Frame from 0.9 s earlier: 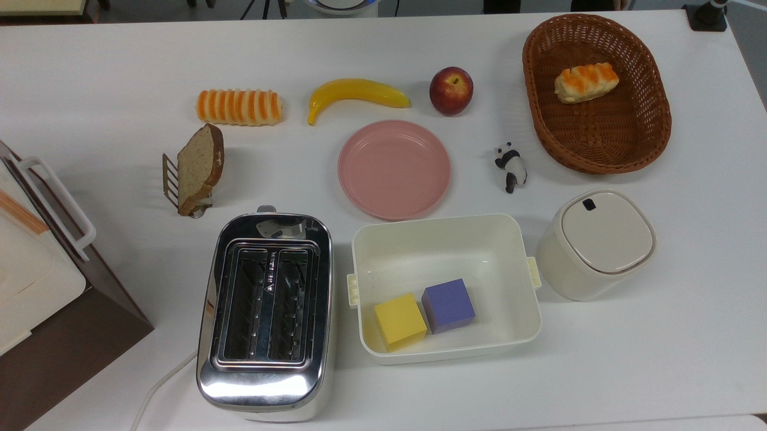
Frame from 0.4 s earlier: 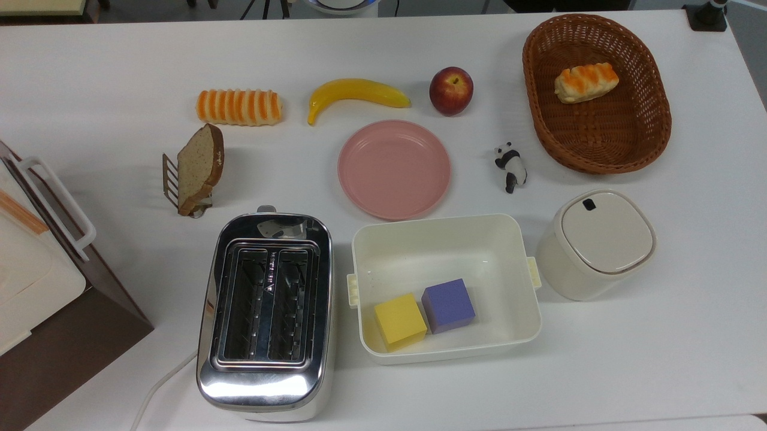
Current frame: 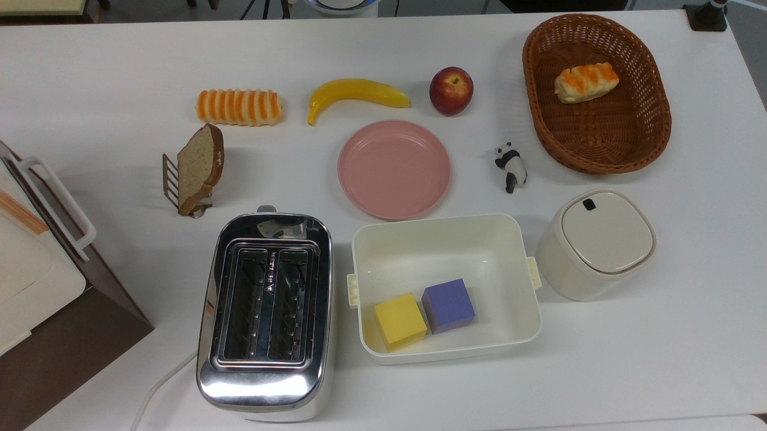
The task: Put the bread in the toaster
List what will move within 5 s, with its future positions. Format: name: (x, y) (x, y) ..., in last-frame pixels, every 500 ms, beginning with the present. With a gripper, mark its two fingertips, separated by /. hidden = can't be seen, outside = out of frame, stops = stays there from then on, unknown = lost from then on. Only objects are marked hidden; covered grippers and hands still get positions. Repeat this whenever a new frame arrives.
slice of bread: (200, 169) (200, 169) (200, 169) (200, 169) (200, 169) (200, 169) (200, 169) (200, 169) (207, 171) (173, 155) (185, 168)
gripper: (218, 3)/(286, 12) (219, 4)/(287, 12) (221, 9)/(288, 17) (219, 30)/(286, 38) (212, 56)/(280, 61) (206, 104)/(271, 108) (201, 138)/(260, 141) (200, 151)/(244, 152) (211, 153)/(220, 153) (176, 115)/(183, 117) (188, 118)/(195, 119)

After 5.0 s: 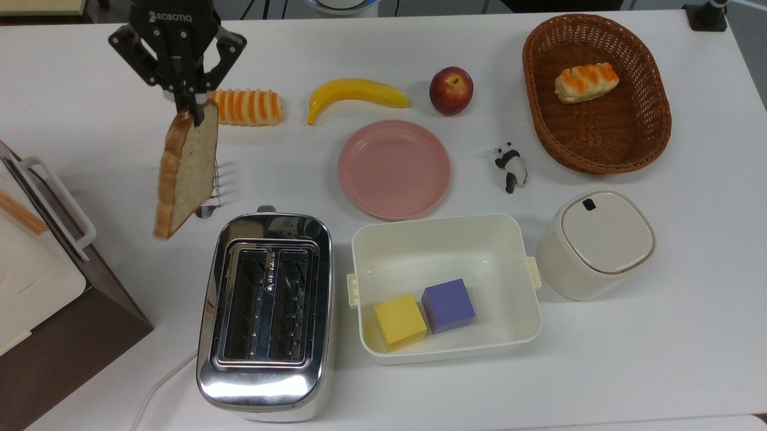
slice of bread: (187, 169) (219, 228) (242, 260) (252, 264) (257, 266) (260, 267) (263, 262) (262, 256) (262, 269) (257, 294) (254, 303)
gripper: (187, 122)/(195, 122) (214, 191)/(222, 192) (250, 215)/(257, 216) (265, 220)/(272, 220) (271, 220)/(278, 221) (282, 220)/(288, 221) (284, 217)/(291, 218) (282, 208)/(289, 209) (269, 221)/(284, 224) (233, 205)/(302, 218) (236, 154)/(305, 168)

